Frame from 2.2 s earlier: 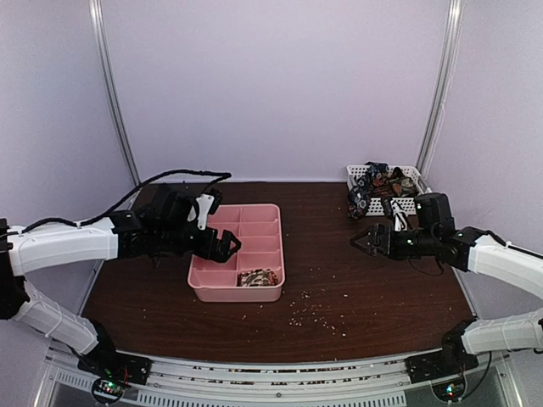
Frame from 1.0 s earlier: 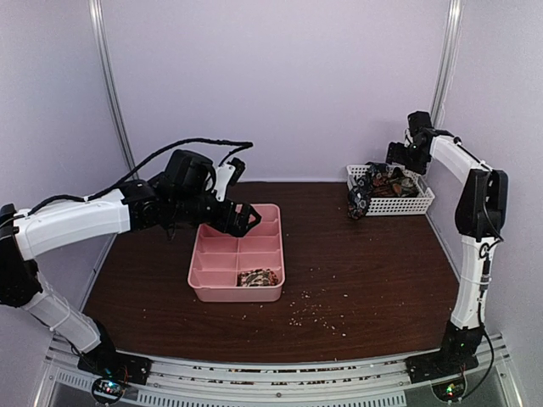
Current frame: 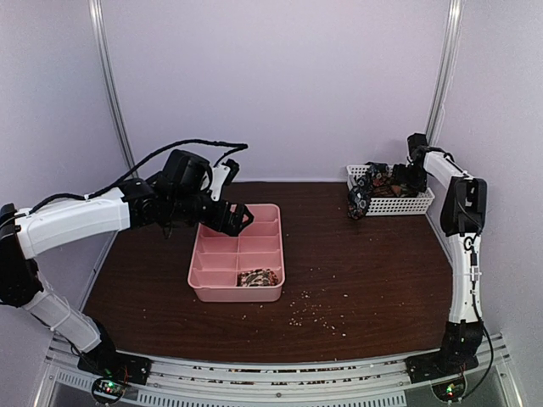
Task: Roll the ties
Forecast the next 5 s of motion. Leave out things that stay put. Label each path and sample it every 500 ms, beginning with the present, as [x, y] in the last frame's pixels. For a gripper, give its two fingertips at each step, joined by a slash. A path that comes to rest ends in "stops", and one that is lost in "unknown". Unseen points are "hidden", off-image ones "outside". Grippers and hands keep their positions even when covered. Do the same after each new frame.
brown and green patterned tie: [397, 185] [398, 184] [400, 178] [403, 166] [404, 143] [404, 105] [396, 98] [386, 173] [390, 231] [382, 240] [370, 236]
pink divided organizer box: [237, 252] [237, 252] [237, 252] [237, 252] [237, 252] [237, 252] [237, 252] [237, 252] [233, 252] [182, 251] [143, 245]
robot's left gripper: [222, 206]/[251, 219] [222, 209]/[251, 221] [223, 209]/[252, 222] [221, 207]/[250, 219] [219, 205]/[248, 217] [216, 200]/[245, 212] [218, 199]/[247, 211] [275, 210]/[301, 228] [305, 248]/[329, 267] [236, 257]/[261, 275] [255, 252]/[277, 274]
robot's right gripper: [395, 182]/[415, 188] [400, 191]/[408, 193] [414, 162]/[415, 162] [419, 134]/[421, 134] [418, 108]/[419, 109] [419, 38]/[420, 39] outside [393, 87]/[394, 88] [393, 151]/[394, 152] [371, 168]/[372, 169] [341, 174]/[342, 174]

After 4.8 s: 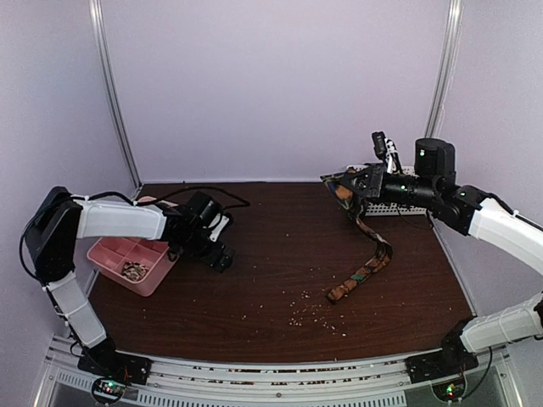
brown and green patterned tie: [373, 242] [365, 227] [380, 235] [368, 252] [352, 255] [301, 270] [308, 270] [311, 270] [322, 269] stops
robot's left gripper: [206, 250]/[232, 265] [315, 265]/[336, 289] [334, 280]/[354, 300] [288, 288]/[293, 294] [268, 282]/[270, 286] [208, 253]/[210, 255] [209, 266]/[210, 268] [210, 266]/[211, 267] [209, 266]/[210, 267] [210, 262]/[214, 265] [207, 258]/[216, 266]
robot's right gripper: [342, 180]/[343, 181] [365, 159]/[366, 160] [386, 173]/[387, 173] [385, 180]/[386, 181] [381, 199]/[383, 199] [380, 240]/[381, 241] [394, 238]/[408, 248] [347, 263]/[359, 266] [394, 240]/[405, 249] [399, 233]/[408, 242] [366, 248]/[375, 255]

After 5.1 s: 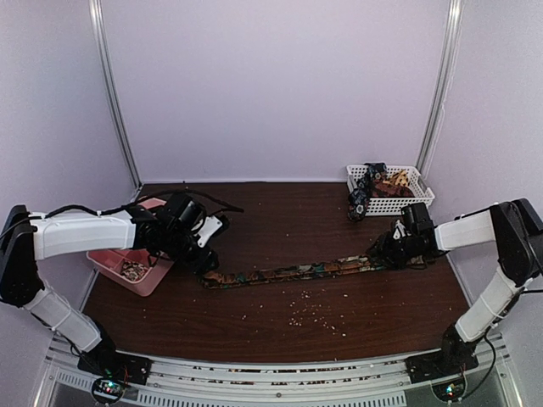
brown and green patterned tie: [327, 268] [335, 271] [338, 271] [339, 271] [349, 272] [363, 272] [369, 271] [381, 270] stops
robot's left gripper: [205, 255]/[217, 266] [202, 248]/[218, 261] [215, 248]/[229, 261] [226, 251]/[240, 264] [224, 249]/[238, 262] [225, 250]/[239, 262] [225, 248]/[242, 263] [212, 229]/[237, 247] [249, 225]/[269, 249] [297, 261]/[301, 268] [278, 285]/[280, 289]
robot's right gripper: [368, 251]/[377, 259] [381, 254]/[390, 263] [395, 250]/[405, 257] [329, 260]/[339, 263] [355, 266]/[364, 269] [334, 255]/[344, 258] [322, 273]/[331, 276] [354, 273]/[363, 275] [348, 236]/[362, 239] [329, 257]/[336, 259] [325, 274]/[329, 275]

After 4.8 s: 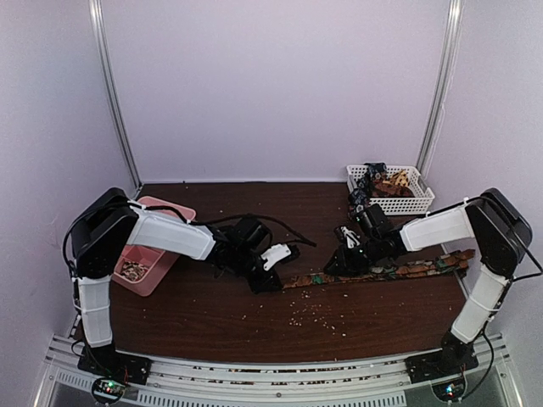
brown and green patterned tie: [384, 272] [378, 274] [380, 274] [384, 274] [374, 278] [364, 281] [361, 282] [361, 282] [367, 280] [372, 280] [373, 280]
robot's left gripper: [278, 285]/[280, 289] [265, 285]/[268, 291] [274, 264]/[285, 289] [296, 275]/[304, 294] [280, 291]/[281, 296] [251, 288]/[256, 306] [243, 289]/[250, 306] [248, 291]/[252, 303] [279, 273]/[281, 282] [283, 278]/[286, 286] [291, 279]/[295, 291]
robot's right gripper: [325, 271]/[329, 272] [322, 277]/[327, 278] [322, 241]/[334, 243] [349, 221]/[367, 230] [338, 239]/[352, 245] [306, 270]/[314, 272] [285, 285]/[286, 286] [286, 293]/[286, 293] [284, 293]/[284, 293] [298, 286]/[304, 287] [293, 279]/[301, 282]

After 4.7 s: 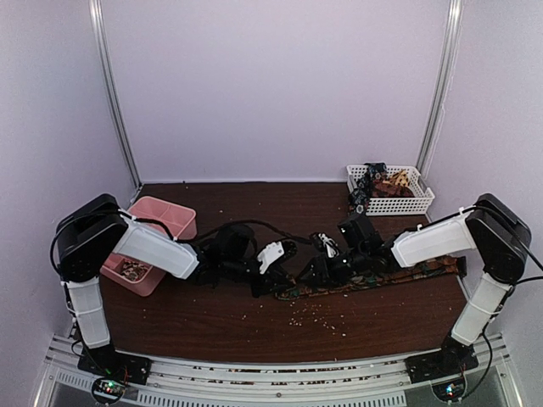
robot's left gripper: [289, 278]/[292, 286] [290, 283]/[294, 296] [292, 287]/[296, 301] [280, 280]/[290, 303] [291, 290]/[296, 299] [284, 293]/[286, 302] [283, 292]/[286, 302] [279, 287]/[286, 308] [289, 293]/[293, 302] [275, 288]/[279, 304] [260, 290]/[266, 307]
robot's right gripper: [297, 280]/[304, 283] [292, 280]/[301, 283] [294, 286]/[298, 287] [298, 287]/[300, 288] [298, 286]/[301, 287] [287, 280]/[294, 284] [291, 290]/[298, 293] [291, 290]/[291, 290] [294, 293]/[294, 293] [289, 296]/[289, 296] [291, 297]/[291, 297]

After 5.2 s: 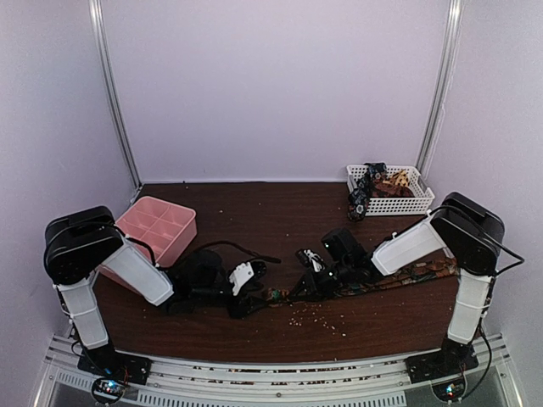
robot's left gripper: [263, 287]/[269, 303] [286, 284]/[289, 294] [286, 292]/[288, 301] [287, 293]/[289, 301] [286, 292]/[289, 302] [263, 261]/[277, 291] [254, 254]/[273, 282] [284, 286]/[294, 312] [292, 294]/[294, 304] [286, 300]/[288, 308] [286, 300]/[288, 308]
robot's right gripper: [291, 297]/[291, 297] [291, 297]/[291, 297] [292, 296]/[294, 297] [296, 285]/[302, 288] [293, 292]/[293, 292] [297, 293]/[297, 293] [298, 293]/[298, 293] [299, 293]/[299, 293] [297, 295]/[299, 296] [288, 293]/[295, 296] [286, 297]/[292, 299]

